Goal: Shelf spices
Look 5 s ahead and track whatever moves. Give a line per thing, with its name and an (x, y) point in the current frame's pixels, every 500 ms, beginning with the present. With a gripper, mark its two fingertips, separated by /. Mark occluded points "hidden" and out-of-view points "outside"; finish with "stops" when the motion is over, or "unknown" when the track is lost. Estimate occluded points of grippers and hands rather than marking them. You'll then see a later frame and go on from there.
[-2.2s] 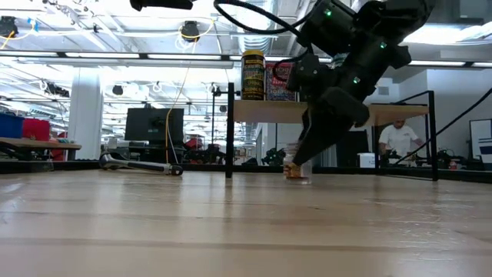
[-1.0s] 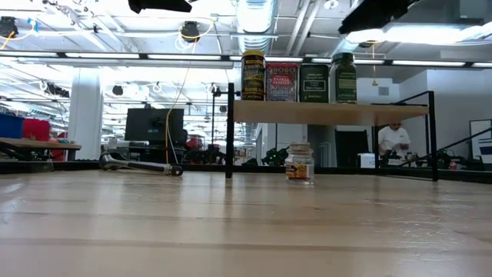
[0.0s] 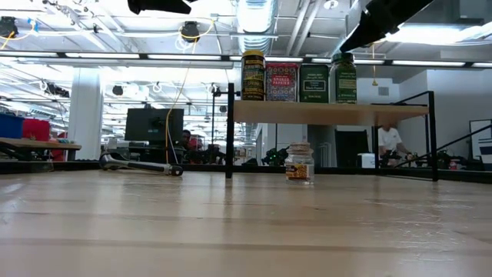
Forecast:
left gripper: (191, 9)/(189, 12) (191, 10)/(188, 13) (191, 10)/(188, 13) (191, 10)/(188, 13) (199, 6)/(195, 13) (208, 3)/(202, 13) (211, 1)/(206, 12) (208, 5)/(206, 8) (211, 0)/(209, 2) stops
right gripper: (342, 49)/(339, 51) (340, 57)/(332, 59) (340, 58)/(332, 59) (340, 58)/(332, 60) (340, 59)/(333, 60) (341, 60)/(333, 60) (349, 57)/(345, 57) (354, 20)/(353, 23) (339, 44)/(337, 42) (333, 55)/(327, 58) (332, 58)/(327, 61)

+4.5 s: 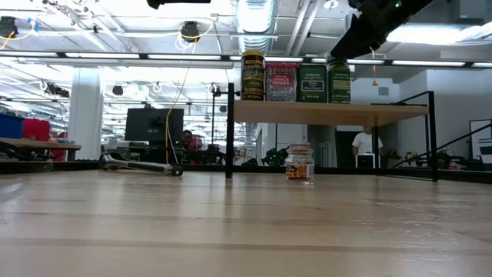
green oregano jar: (338, 79) (338, 79) (338, 79) (339, 79) (341, 79) (345, 77) (350, 78) (354, 88) (357, 99) (359, 112) (351, 135)
right gripper: (333, 55)/(327, 58) (332, 58)/(327, 61) (332, 61)/(326, 63) (332, 62)/(327, 64) (334, 62)/(329, 63) (340, 59)/(335, 60) (345, 58)/(340, 60) (349, 66)/(343, 68) (352, 74)/(347, 75) (354, 85)/(348, 86) (346, 109)/(342, 109)

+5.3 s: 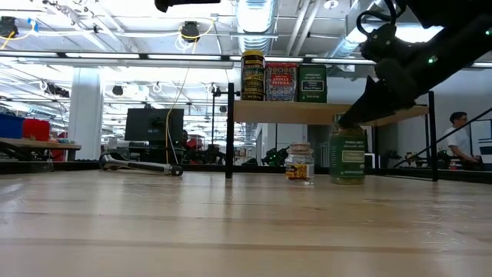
green black pepper tin: (312, 83) (312, 83) (312, 83) (312, 83) (312, 83) (312, 83) (312, 83) (312, 83) (320, 77) (338, 67) (366, 69)
right gripper: (341, 123)/(337, 122) (341, 123)/(337, 122) (342, 125)/(337, 123) (344, 115)/(341, 112) (338, 68)/(335, 67) (321, 45)/(318, 44) (320, 66)/(317, 68) (314, 73)/(313, 73) (321, 67)/(320, 68) (340, 54)/(338, 56) (370, 48)/(364, 51)

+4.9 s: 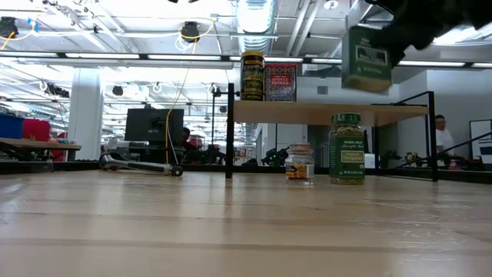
green black pepper tin: (367, 60) (363, 103) (358, 147) (357, 155) stops
right gripper: (371, 40)/(364, 44) (368, 81)/(361, 80) (366, 121)/(358, 116) (343, 89)/(338, 87) (317, 53)/(315, 53) (301, 68)/(298, 62) (289, 70)/(284, 65) (291, 73)/(285, 68) (293, 71)/(287, 67) (295, 64)/(290, 59) (296, 57)/(293, 51)

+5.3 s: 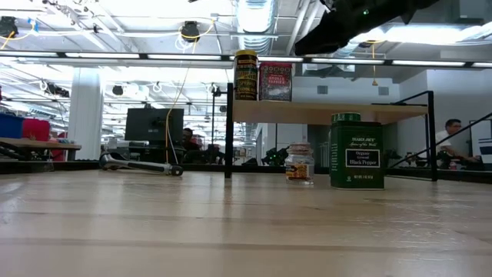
right gripper: (297, 52)/(294, 46) (288, 57)/(286, 54) (280, 62)/(278, 62) (278, 49)/(278, 45) (275, 59)/(273, 57) (270, 52)/(268, 51) (263, 40)/(261, 37) (271, 51)/(269, 50) (279, 63)/(277, 63) stops

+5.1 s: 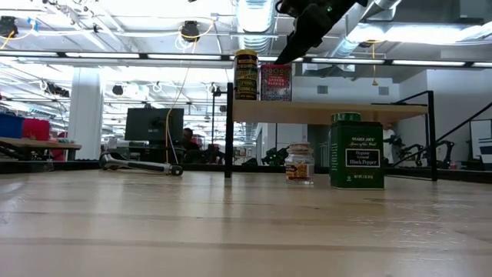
red smoked paprika tin: (276, 82) (276, 82) (276, 82) (276, 82) (276, 82) (276, 82) (280, 81) (323, 55) (371, 72) (405, 111) (414, 125)
right gripper: (277, 63)/(275, 64) (278, 65)/(278, 66) (279, 66)/(281, 68) (278, 68)/(281, 70) (277, 72)/(280, 73) (276, 75)/(279, 75) (281, 73)/(283, 73) (325, 38)/(323, 41) (374, 54)/(368, 54) (408, 95)/(399, 89) (417, 109)/(408, 102)

